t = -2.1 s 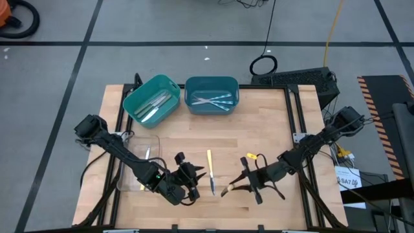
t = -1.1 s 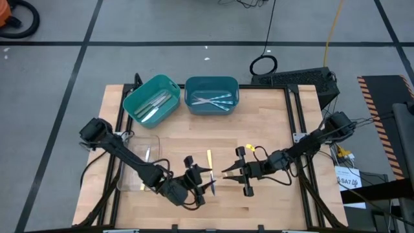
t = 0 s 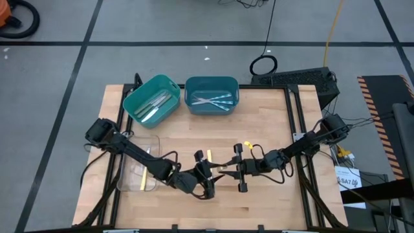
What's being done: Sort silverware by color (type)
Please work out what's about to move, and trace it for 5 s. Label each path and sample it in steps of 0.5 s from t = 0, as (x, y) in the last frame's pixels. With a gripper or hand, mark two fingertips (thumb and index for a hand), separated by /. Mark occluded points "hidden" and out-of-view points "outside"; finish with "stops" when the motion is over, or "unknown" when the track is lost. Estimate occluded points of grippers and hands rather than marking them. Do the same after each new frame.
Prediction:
yellow-handled knife: (222, 168) (221, 169) (220, 169) (210, 169) (190, 162) (173, 159) (152, 145) (144, 159) (140, 165) stops
robot's left gripper: (223, 166)/(225, 175) (224, 167)/(226, 174) (222, 171)/(223, 175) (205, 175)/(206, 179) (171, 172)/(173, 175) (158, 178)/(160, 181) (143, 164)/(146, 166) (132, 180)/(136, 182) (128, 184)/(133, 186) (139, 175)/(143, 178) (148, 170)/(152, 173)
robot's right gripper: (219, 170)/(219, 166) (219, 171)/(218, 167) (218, 175)/(217, 167) (220, 178)/(219, 169) (224, 184)/(222, 176) stops

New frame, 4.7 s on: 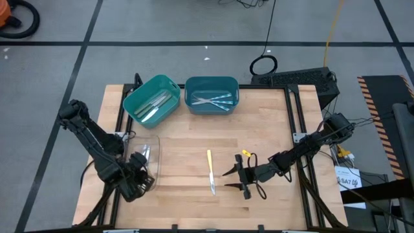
robot's left gripper: (142, 173)/(145, 175) (157, 166)/(160, 169) (185, 156)/(186, 162) (201, 152)/(199, 156) (214, 158)/(210, 161) (217, 160)/(213, 162) (213, 160)/(209, 162) (212, 160)/(208, 162) (211, 161)/(209, 162) (204, 164)/(203, 167) (203, 159)/(202, 162)
robot's right gripper: (224, 184)/(222, 176) (225, 184)/(223, 175) (234, 181)/(232, 173) (240, 180)/(237, 171) (241, 178)/(238, 170) (243, 177)/(241, 169) (246, 177)/(243, 169) (247, 177)/(244, 169) (247, 177)/(244, 169) (247, 176)/(245, 168) (245, 173)/(243, 167)

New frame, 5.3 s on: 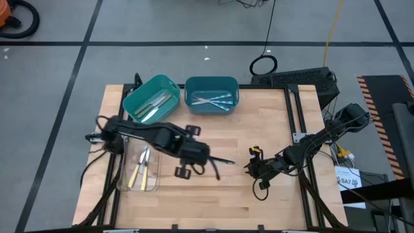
yellow-handled knife: (213, 159) (181, 147) (160, 152) (146, 159) (144, 163) (144, 165) stops
robot's left gripper: (198, 152)/(197, 155) (168, 145)/(169, 149) (150, 159)/(152, 161) (135, 168)/(138, 169) (137, 172)/(139, 173) (138, 173)/(140, 175) (136, 172)/(142, 176) (151, 163)/(157, 169) (185, 146)/(185, 150) (199, 131)/(199, 132) (207, 132)/(207, 133)
robot's right gripper: (245, 172)/(244, 168) (244, 171)/(244, 169) (243, 172)/(242, 170) (243, 172)/(242, 169) (243, 172)/(242, 169) (243, 172)/(242, 169) (243, 172)/(242, 169) (242, 171)/(241, 168) (246, 155)/(246, 155) (254, 148)/(254, 148) (254, 147)/(254, 147)

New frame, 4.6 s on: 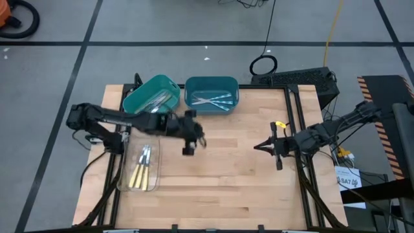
robot's left gripper: (204, 133)/(204, 134) (207, 132)/(207, 133) (200, 140)/(200, 141) (183, 143)/(183, 144) (174, 145)/(174, 146) (167, 145)/(167, 146) (164, 146)/(164, 147) (164, 148)/(164, 149) (165, 143)/(165, 144) (161, 139)/(161, 141) (161, 140)/(161, 141)

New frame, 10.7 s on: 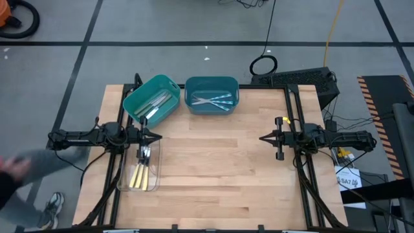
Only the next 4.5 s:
passer-by's hand: (16, 159)/(29, 161) (61, 45)/(68, 44) outside outside outside outside outside outside outside outside

